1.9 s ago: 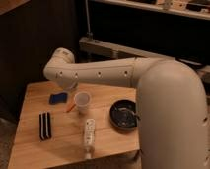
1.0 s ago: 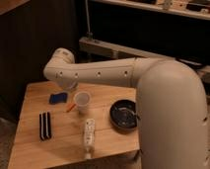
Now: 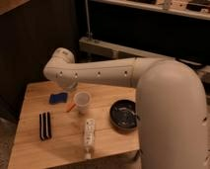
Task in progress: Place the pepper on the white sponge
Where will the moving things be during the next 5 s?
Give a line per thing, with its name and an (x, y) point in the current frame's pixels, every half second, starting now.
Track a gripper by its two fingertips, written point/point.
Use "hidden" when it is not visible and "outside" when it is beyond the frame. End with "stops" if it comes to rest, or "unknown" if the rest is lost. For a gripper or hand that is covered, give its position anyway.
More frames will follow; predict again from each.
translucent plastic cup: (82, 102) (82, 102) (82, 102) (82, 102) (82, 102) (82, 102) (82, 103) (80, 105) (79, 106) stops
robot's right gripper: (72, 93)/(70, 92) (76, 83)/(74, 82) (78, 73)/(76, 72) (81, 82)/(68, 75) (87, 89)/(68, 79) (82, 93)/(64, 83) (83, 92)/(64, 83) (86, 91)/(67, 81) (85, 90)/(66, 80) (82, 93)/(63, 85) (82, 98)/(64, 90)

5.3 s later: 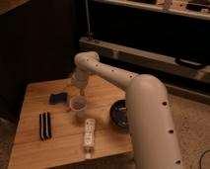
red-orange pepper: (74, 104) (74, 104) (74, 104) (74, 104) (74, 104) (74, 104) (74, 104) (73, 104) (72, 103) (70, 103) (70, 101)
robot's right gripper: (82, 99)/(64, 90) (81, 100)/(62, 91) (81, 102)/(63, 94) (83, 103)/(65, 94) (83, 102)/(66, 92) (83, 102)/(66, 93) (82, 102)/(67, 94) (79, 101)/(69, 96) (78, 100)/(68, 96) (77, 100)/(67, 96) (77, 98)/(66, 94)

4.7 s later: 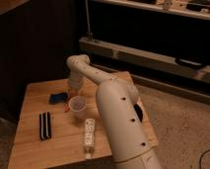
red-orange pepper: (70, 103) (70, 100) (70, 98) (69, 96) (70, 95) (67, 94) (60, 94) (57, 95) (57, 96) (57, 97) (57, 99)
robot's right gripper: (77, 100)/(66, 95) (76, 96)/(65, 91) (75, 95)/(65, 91) (72, 93)/(67, 91) (72, 91)/(66, 89) (68, 90)/(63, 88) (62, 91)/(57, 88) (59, 91)/(54, 89) (60, 92)/(54, 90) (65, 94)/(48, 89) (66, 95)/(47, 89)

